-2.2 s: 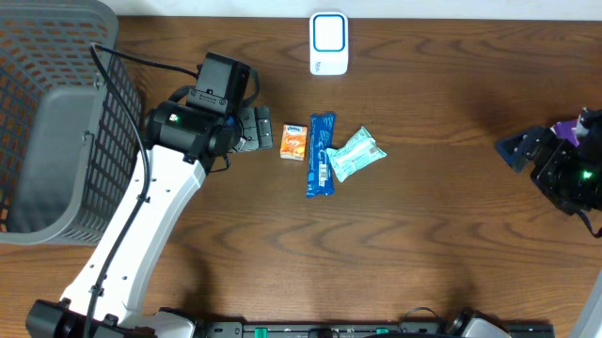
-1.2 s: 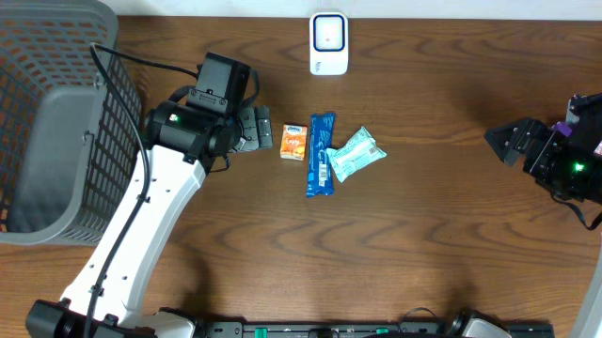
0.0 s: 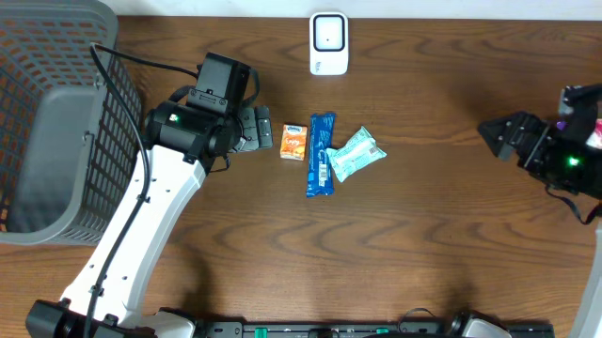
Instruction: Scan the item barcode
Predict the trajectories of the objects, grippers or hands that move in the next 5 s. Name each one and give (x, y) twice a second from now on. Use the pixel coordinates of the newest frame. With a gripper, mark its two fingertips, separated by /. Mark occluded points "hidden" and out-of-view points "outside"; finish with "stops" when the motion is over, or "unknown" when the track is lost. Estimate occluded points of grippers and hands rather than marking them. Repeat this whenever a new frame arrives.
mint green packet: (357, 155) (357, 155) (357, 155) (357, 155) (357, 155) (356, 154) (353, 151) hidden (371, 134) (376, 143) (395, 164)
robot's right gripper: (477, 126)/(513, 147) (421, 129)/(461, 138) (376, 154)/(426, 158) (357, 151)/(401, 161) (337, 163)/(374, 164) (331, 168)/(361, 154) (337, 171)/(360, 158) (367, 158)/(367, 158) (364, 128)/(365, 128) (374, 158)/(374, 158) (426, 176)/(446, 189)

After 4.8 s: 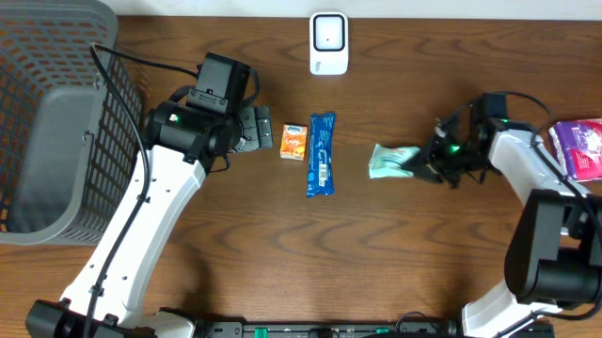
mint green packet: (395, 161) (394, 167) (392, 174) (389, 180) (380, 182) (371, 139) (357, 58) (329, 21) (395, 29) (549, 75) (548, 91)
robot's right gripper: (406, 169)/(409, 172) (429, 143)/(452, 151) (397, 159)/(412, 161) (391, 181)/(402, 184) (380, 182)/(392, 185) (369, 166)/(369, 166) (361, 34)/(361, 34) (333, 19)/(333, 19) (403, 28)/(403, 28) (566, 70)/(566, 71) (575, 92)/(585, 101)

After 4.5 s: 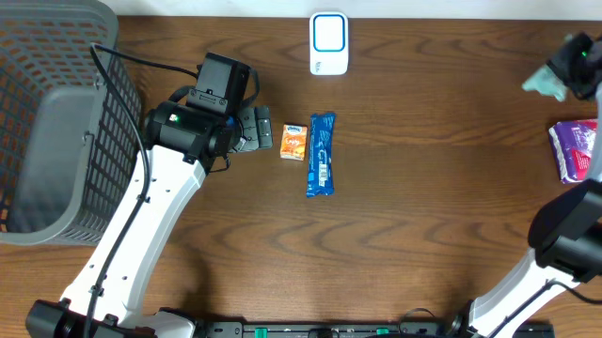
mint green packet: (549, 75) (548, 91) (546, 108) stops
blue Oreo pack: (321, 154) (321, 154) (321, 154) (321, 154) (321, 154) (323, 155) (372, 147) (402, 142) (402, 142) (398, 146) (394, 143)
robot's right gripper: (566, 70)/(566, 71) (575, 92)/(585, 101) (530, 86)/(545, 103) (377, 119)/(405, 133) (322, 138)/(344, 143) (326, 152)/(326, 152) (399, 114)/(399, 114) (390, 136)/(394, 135) (351, 138)/(378, 130) (381, 140)/(405, 133) (404, 145)/(404, 145)

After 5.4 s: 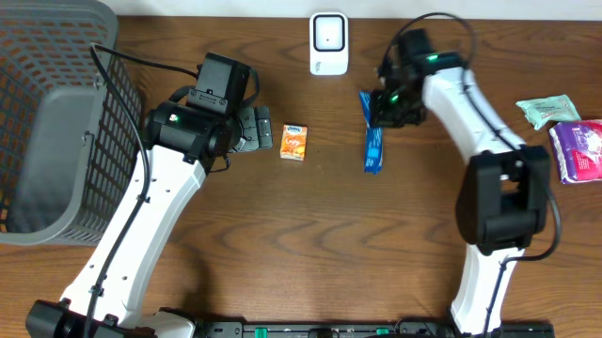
blue Oreo pack: (373, 131) (379, 144) (384, 155) stops
robot's right gripper: (372, 122)/(372, 122) (395, 141)/(398, 148) (423, 119)/(457, 136) (382, 129)/(424, 132) (385, 132)/(428, 135) (367, 137)/(415, 129) (342, 146)/(387, 127) (341, 152)/(385, 132) (341, 132)/(380, 115) (355, 157)/(384, 141) (379, 152)/(384, 148)

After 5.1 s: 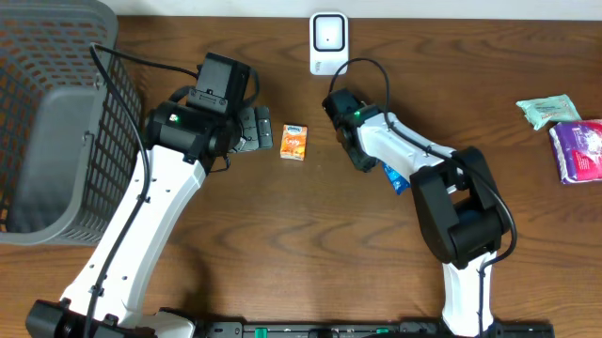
blue Oreo pack: (383, 156) (357, 126) (382, 139) (397, 148) (399, 149) (400, 152) stops
robot's right gripper: (383, 151)/(383, 151) (352, 122)/(352, 122) (385, 138)/(395, 144) (416, 119)/(428, 125) (391, 163)/(394, 163) (399, 159)/(406, 159) (399, 178)/(404, 178) (399, 136)/(406, 136) (394, 126)/(404, 126) (396, 125)/(404, 125) (409, 119)/(443, 121)

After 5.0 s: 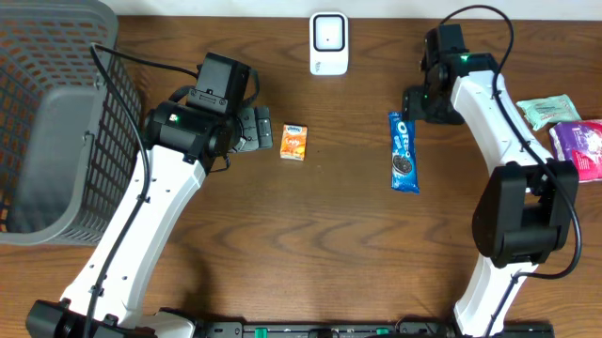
blue Oreo pack: (404, 152) (404, 152) (394, 138) (379, 114) (364, 90) (347, 59) (330, 23) (356, 21) (466, 71) (546, 112) (548, 121)
robot's right gripper: (409, 119)/(443, 121) (386, 155)/(417, 157) (400, 154)/(420, 159) (398, 158)/(398, 158) (371, 104)/(371, 104) (342, 38)/(342, 38) (330, 10)/(330, 10) (348, 9)/(348, 9) (515, 69)/(515, 69) (543, 88)/(584, 113) (474, 81)/(509, 105)

